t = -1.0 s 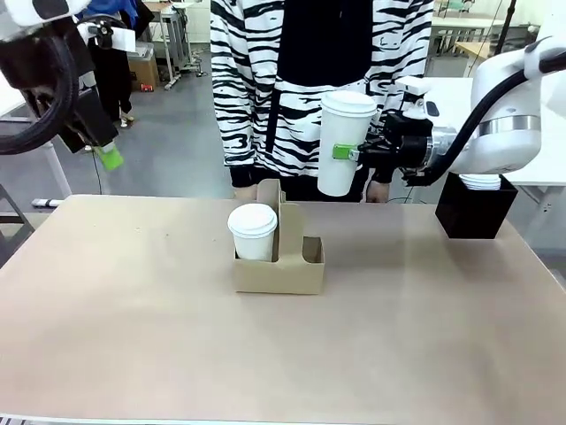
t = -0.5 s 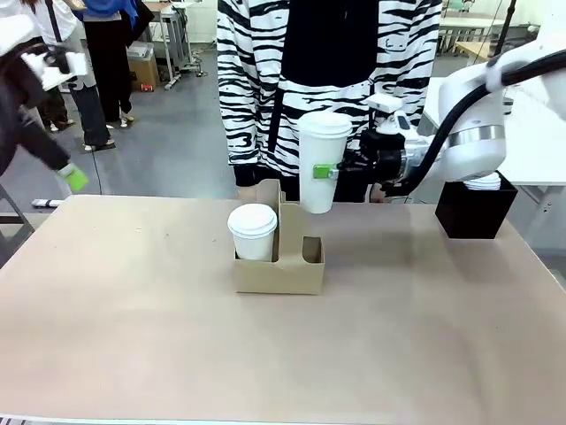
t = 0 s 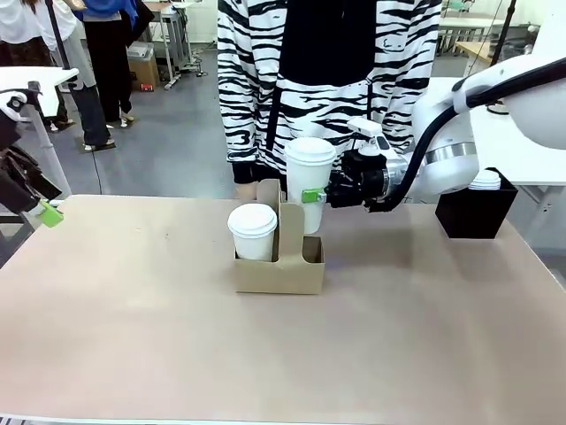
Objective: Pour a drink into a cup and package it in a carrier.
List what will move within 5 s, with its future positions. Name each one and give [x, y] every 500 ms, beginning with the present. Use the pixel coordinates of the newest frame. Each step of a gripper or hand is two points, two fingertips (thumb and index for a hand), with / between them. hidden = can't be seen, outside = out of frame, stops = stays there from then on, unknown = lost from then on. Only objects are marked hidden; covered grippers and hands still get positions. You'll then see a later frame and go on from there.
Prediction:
white lidded paper cup: [308, 184] [310, 203] [311, 216] [311, 229] [311, 240] stops
hand on the left: [258, 200]/[252, 209] [257, 200]/[251, 209] [257, 200]/[251, 209] [257, 200]/[251, 209] [256, 200]/[250, 209] [256, 200]/[250, 209] [257, 200]/[250, 209] [258, 200]/[251, 209] [258, 199]/[252, 208] [257, 197]/[251, 206] [272, 144]/[269, 152]
robot's right gripper: [286, 181]/[300, 196] [287, 199]/[304, 215] [288, 208]/[306, 223] [288, 228]/[307, 243] [288, 232]/[313, 250] [307, 216]/[329, 236] [338, 201]/[349, 226] [419, 191]/[405, 213] [455, 206]/[426, 220] stops

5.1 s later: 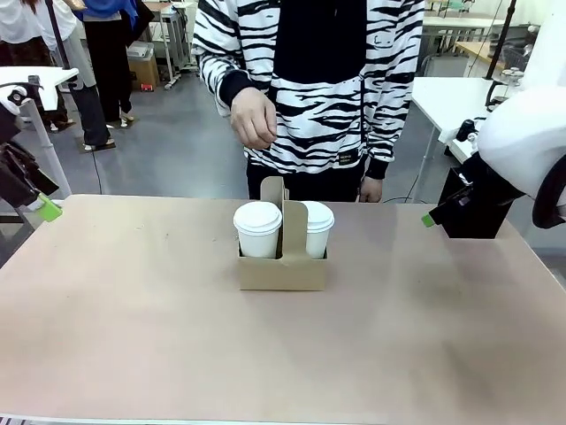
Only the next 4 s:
white lidded paper cup: [312, 239] [337, 206] [362, 173] hidden hidden hidden hidden hidden hidden
white lidded paper cup: [259, 239] [294, 205] [330, 172] [390, 139] [466, 107] [506, 96] [512, 97] stops
brown cardboard cup carrier: [283, 246] [312, 215] [342, 183] [400, 149] [478, 113] [517, 100] stops
hand on the left: [275, 134]/[272, 141] [317, 125]/[313, 133] [359, 117]/[353, 125] [423, 96]/[418, 105] [502, 68]/[500, 77] [543, 63]/[542, 72] [547, 68]/[547, 70] [498, 90]/[503, 87] [432, 123]/[437, 125]

